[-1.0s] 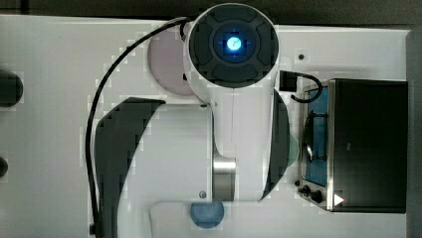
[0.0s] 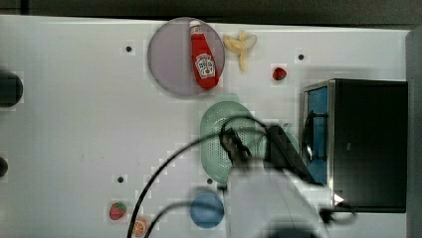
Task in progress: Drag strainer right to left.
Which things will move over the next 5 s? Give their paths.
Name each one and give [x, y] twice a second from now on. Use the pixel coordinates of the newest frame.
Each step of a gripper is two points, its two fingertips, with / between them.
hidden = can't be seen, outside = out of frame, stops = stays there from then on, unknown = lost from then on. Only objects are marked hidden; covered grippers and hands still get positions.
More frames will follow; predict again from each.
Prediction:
green oval strainer: [228, 142] [228, 142] [228, 142] [228, 142] [226, 140] [202, 143] [179, 145] [163, 143] [143, 140] [120, 138] [99, 140]
gripper: [257, 181]/[233, 141] [231, 162]/[219, 133] [222, 156]/[217, 129] [212, 156]/[208, 130] [205, 151]/[204, 125] [180, 156]/[178, 130] [156, 157]/[156, 130] [140, 155]/[140, 128] [129, 152]/[130, 125] [107, 148]/[110, 122] [80, 153]/[81, 127]

